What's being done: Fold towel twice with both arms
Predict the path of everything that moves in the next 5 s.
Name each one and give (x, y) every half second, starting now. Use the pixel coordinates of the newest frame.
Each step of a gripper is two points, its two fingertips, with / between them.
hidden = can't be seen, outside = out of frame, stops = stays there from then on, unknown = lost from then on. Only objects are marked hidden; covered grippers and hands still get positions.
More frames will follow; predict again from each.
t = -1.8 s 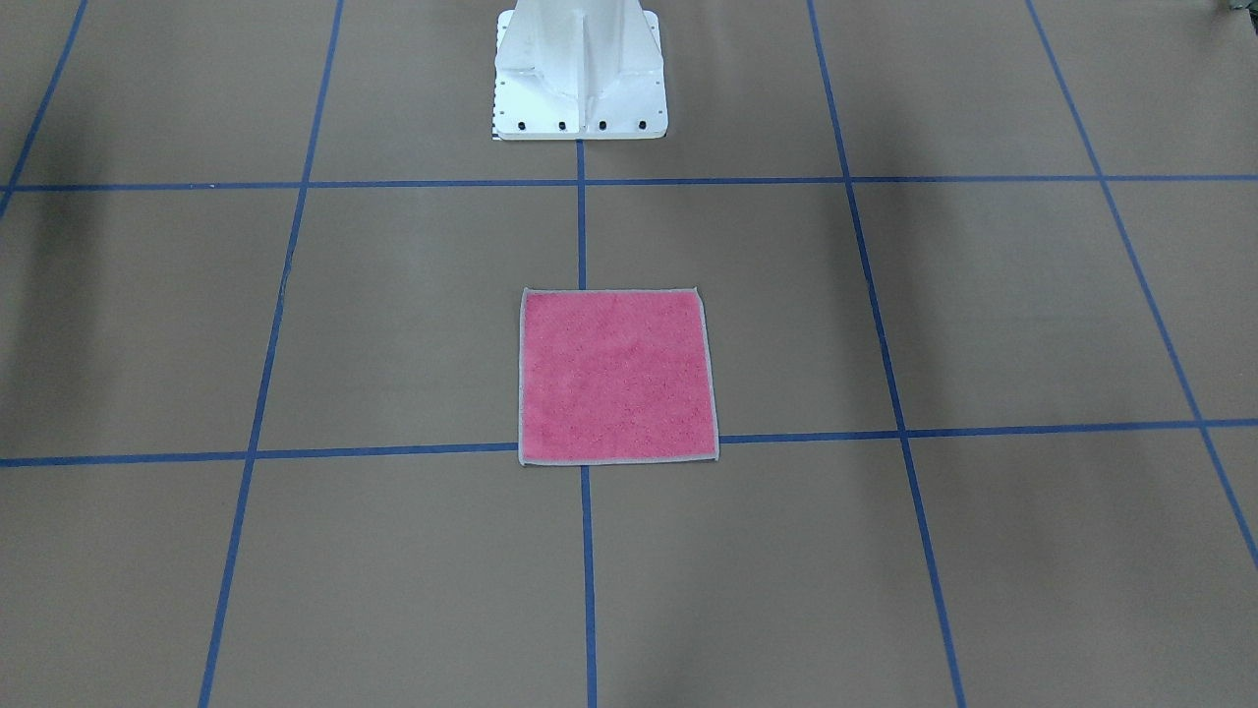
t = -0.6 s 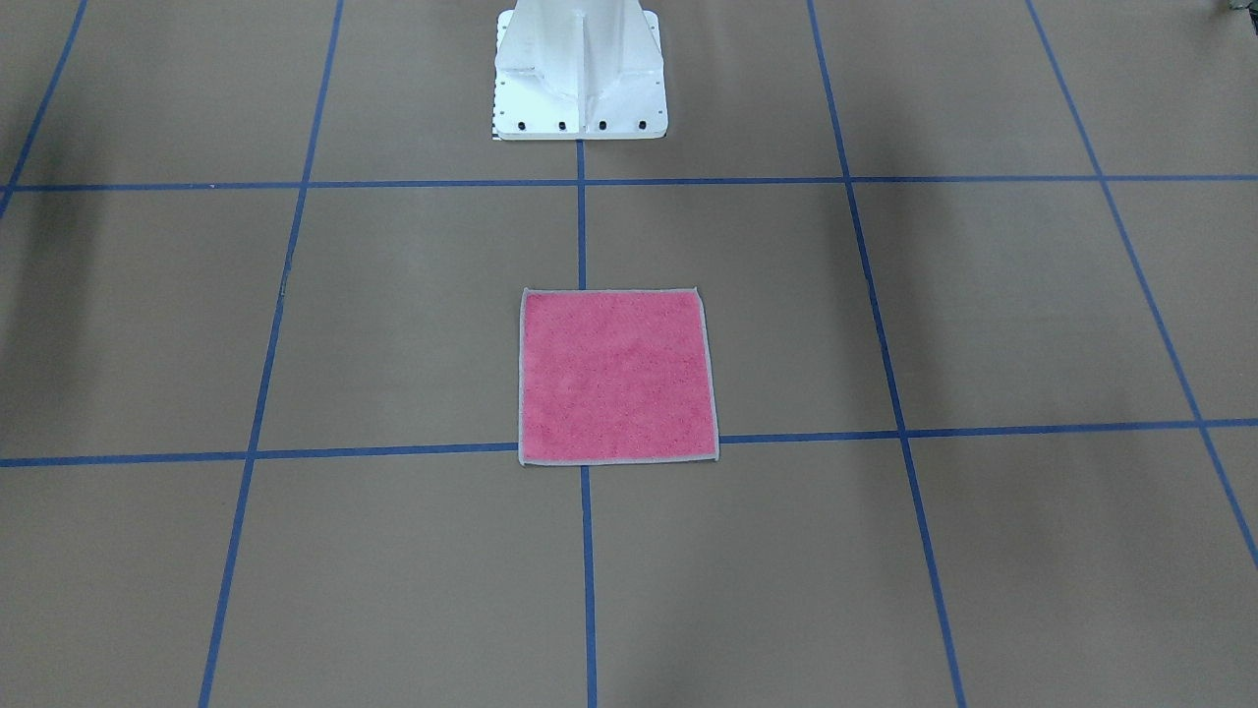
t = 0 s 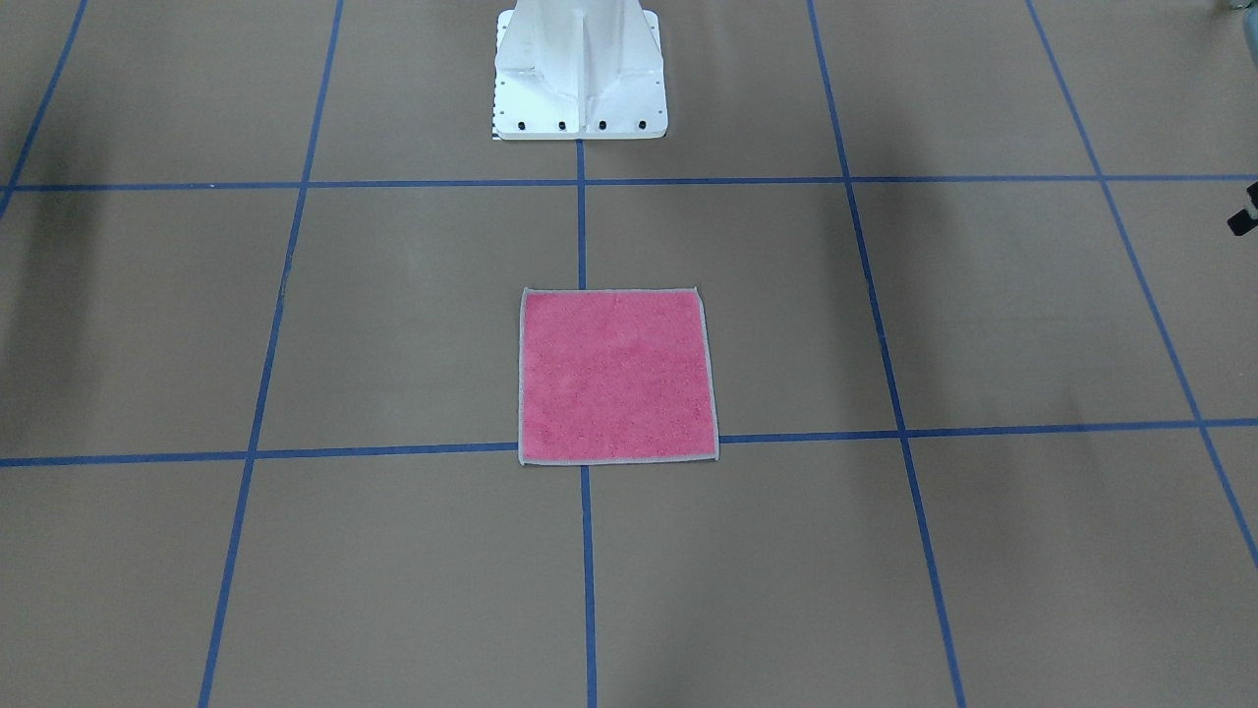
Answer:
robot's left gripper: outside/(1220, 235) (1139, 240)/(1087, 245) (966, 256)/(919, 271) (837, 247)/(790, 265) (805, 247)/(757, 265) (799, 257)/(751, 276) (795, 259)/(747, 278) stops
robot's right gripper: outside outside outside (61, 291)/outside (261, 304)/(205, 300) (440, 277)/(387, 270) (533, 281)/(485, 263) (541, 296)/(503, 279) (537, 303)/(513, 292) stops

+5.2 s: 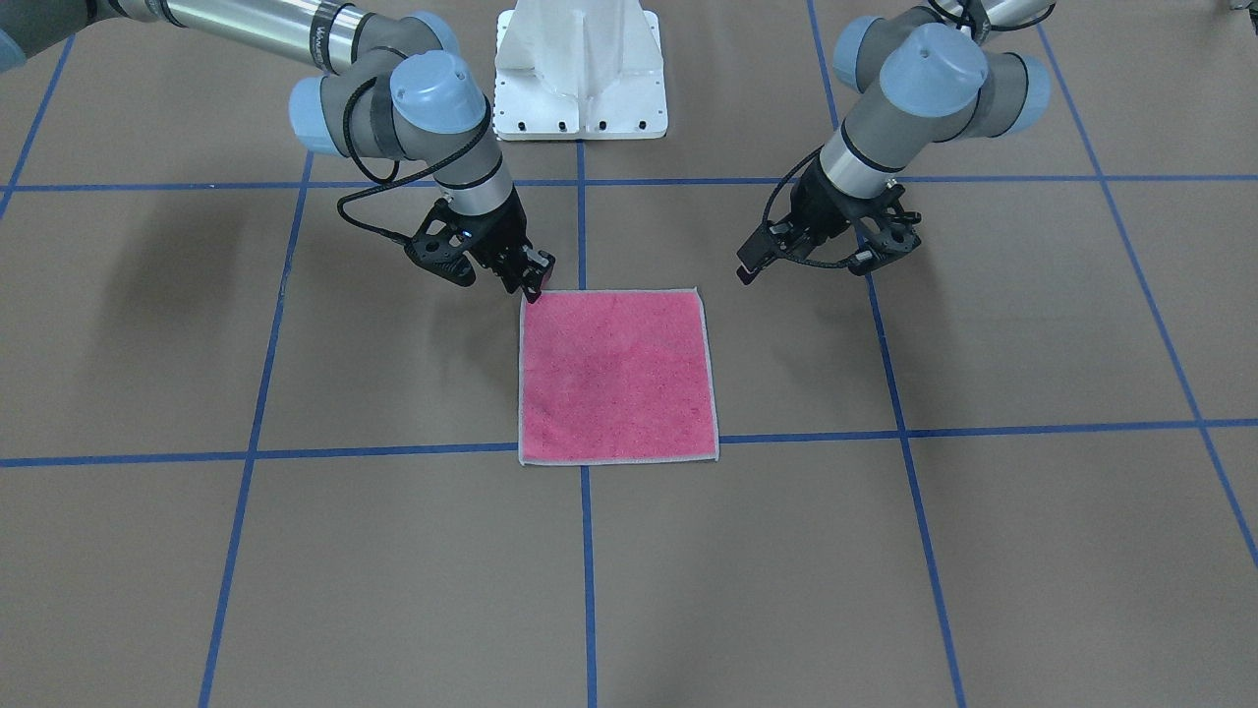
pink and grey towel: (615, 376) (615, 376) (611, 372) (598, 361) (594, 357) (592, 354) (592, 354) (592, 354) (589, 351) (583, 344) (575, 337)
robot's left gripper: (791, 262)/(743, 281) (793, 264)/(744, 284) (792, 267)/(743, 286) (768, 270)/(720, 290) (721, 252)/(672, 273) (696, 254)/(659, 269) (682, 262)/(658, 272) (676, 266)/(658, 274) (664, 270)/(664, 270) (658, 265)/(658, 265) (647, 254)/(647, 254)
robot's right gripper: (537, 296)/(518, 287) (536, 291)/(522, 284) (527, 285)/(527, 285) (507, 273)/(507, 273) (507, 261)/(507, 261) (507, 259)/(507, 259) (507, 259)/(507, 259) (507, 259)/(507, 259) (506, 259)/(506, 259) (502, 252)/(502, 252) (496, 235)/(496, 235)

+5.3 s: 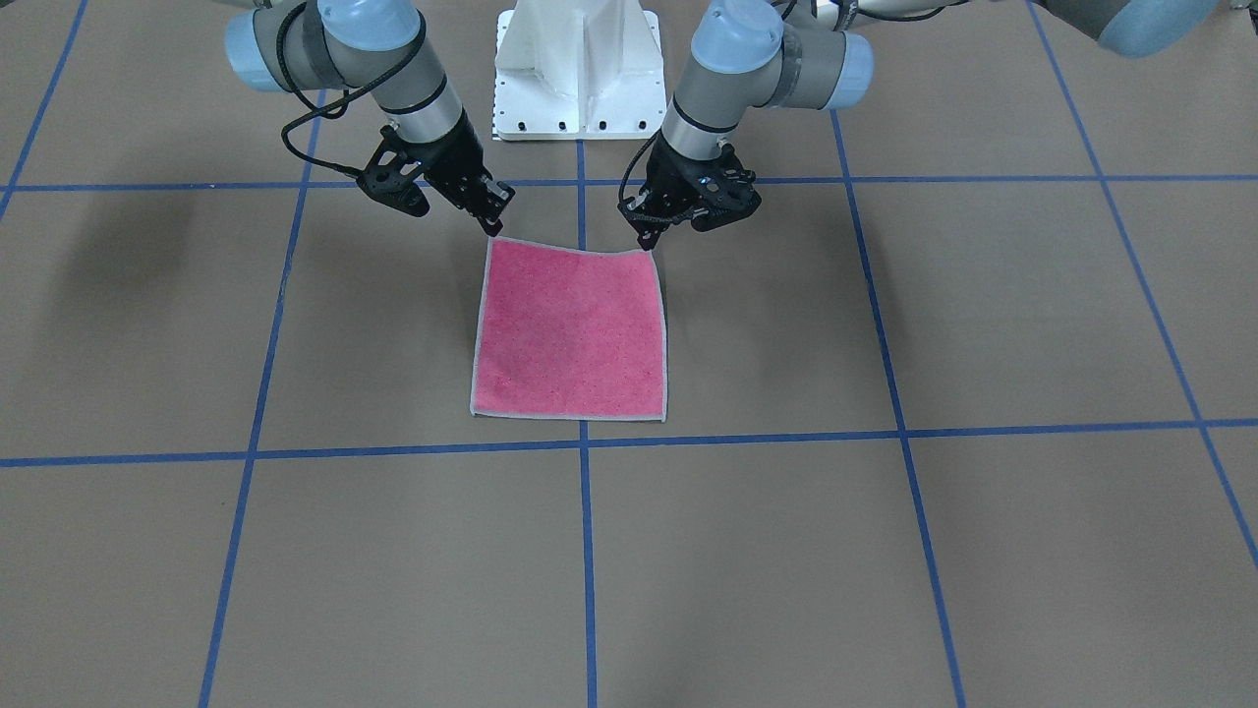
pink and grey towel: (570, 332) (569, 344) (569, 355) (570, 365) (571, 370) (572, 374) (573, 377) stops
robot's left gripper: (642, 249)/(642, 249) (635, 275)/(635, 275) (638, 330)/(638, 330) (646, 364)/(646, 364) (650, 379)/(650, 379) (653, 385)/(653, 385) (659, 390)/(659, 390) (662, 393)/(662, 393) (667, 397)/(667, 397) stops
robot's right gripper: (497, 233)/(497, 233) (481, 260)/(481, 260) (484, 294)/(484, 294) (487, 342)/(487, 342) (487, 373)/(487, 373) (484, 380)/(484, 380) (481, 383)/(481, 383) (483, 384)/(483, 384) (487, 389)/(487, 389) stops

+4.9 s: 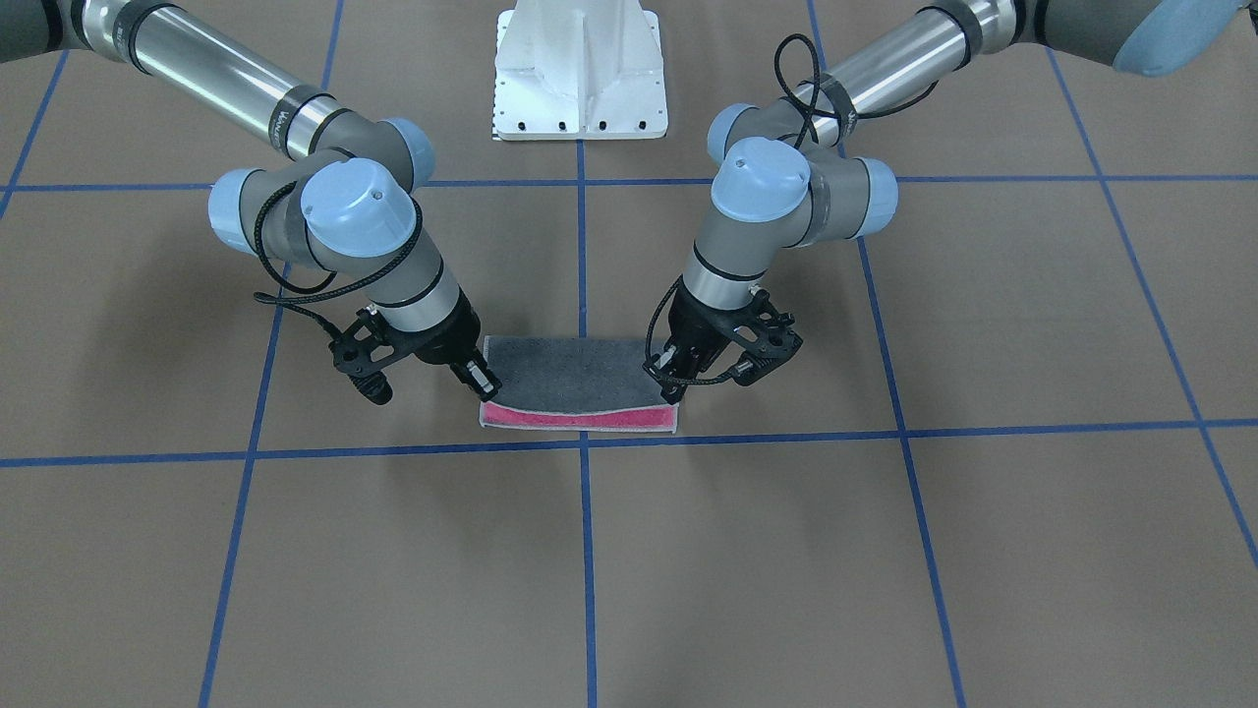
pink and grey towel: (580, 384) (580, 384) (580, 384) (580, 384) (580, 384) (580, 384) (580, 384) (580, 383) (579, 378) (578, 373) (577, 357)
robot's left gripper: (670, 401)/(666, 403) (688, 390)/(652, 411) stops
robot's right gripper: (489, 396)/(489, 396) (495, 404)/(487, 395) (499, 409)/(482, 388) (497, 371)/(485, 353) (506, 364)/(495, 343) (510, 359)/(499, 338) (511, 355)/(501, 334) (506, 353)/(496, 334) (501, 346)/(499, 341) (503, 338)/(503, 337) (513, 288)/(513, 287)

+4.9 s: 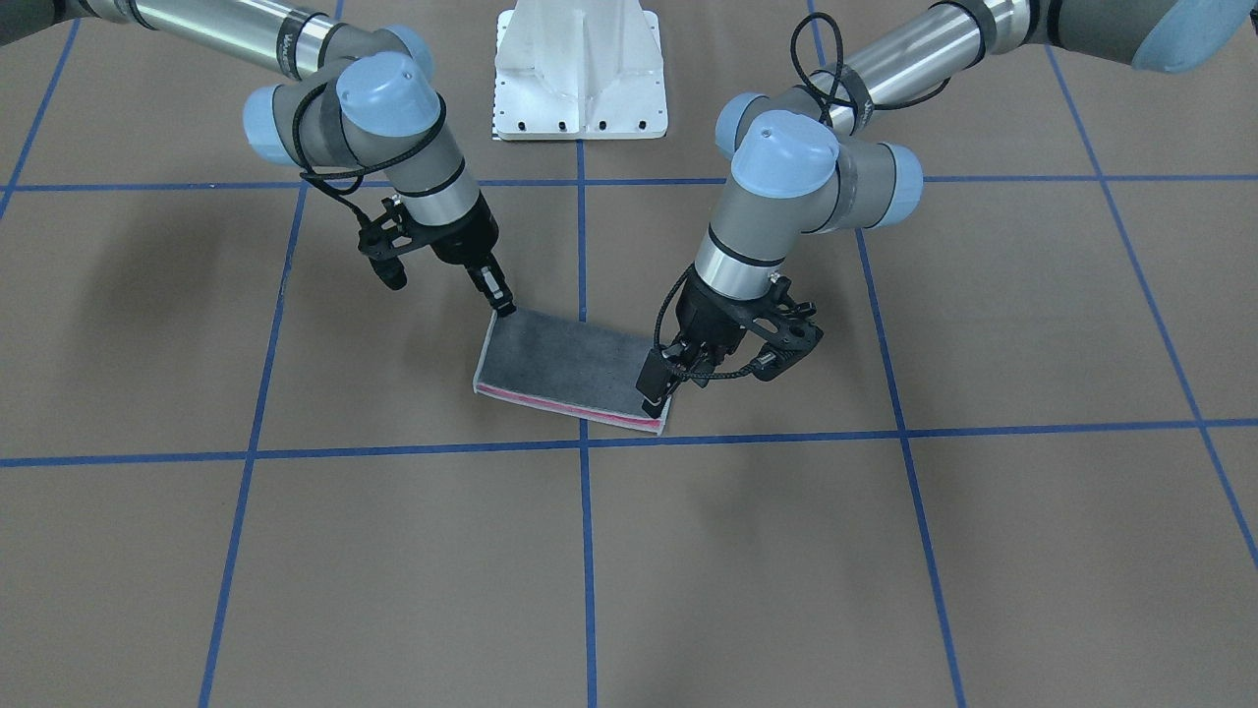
pink and grey towel: (578, 370) (576, 317) (574, 281) (574, 281) (574, 281) (574, 281) (574, 281) (576, 284) (580, 288) (583, 292) (588, 310)
robot's left gripper: (695, 387)/(650, 415) (689, 375)/(643, 402) (683, 365)/(636, 390) (686, 339)/(642, 361) (659, 316)/(620, 328) (648, 312)/(620, 320) (656, 314)/(632, 322) (656, 317)/(637, 323) (647, 321)/(646, 321) (647, 330)/(646, 330) (636, 364)/(636, 364)
robot's right gripper: (508, 311)/(508, 310) (543, 214)/(542, 213) (557, 198)/(545, 180) (508, 265)/(478, 222) (440, 329)/(405, 286) (430, 339)/(395, 296) (428, 342)/(393, 299) stops

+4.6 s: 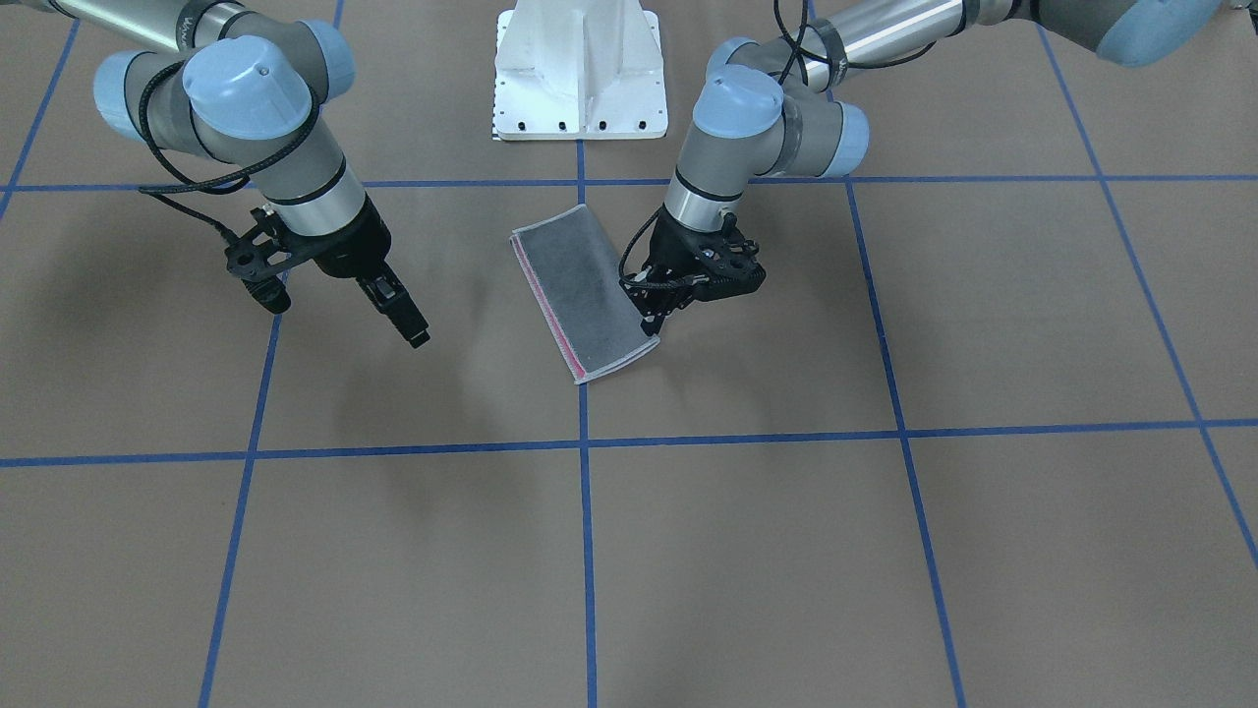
pink and grey towel: (584, 293) (588, 315) (593, 337) (596, 348) stops
robot's left gripper: (646, 334)/(646, 334) (631, 376)/(631, 376) (631, 410)/(619, 413) (674, 376)/(616, 385) (697, 304)/(647, 314) (673, 265)/(625, 277) (657, 254)/(609, 264) (642, 265)/(603, 275) stops

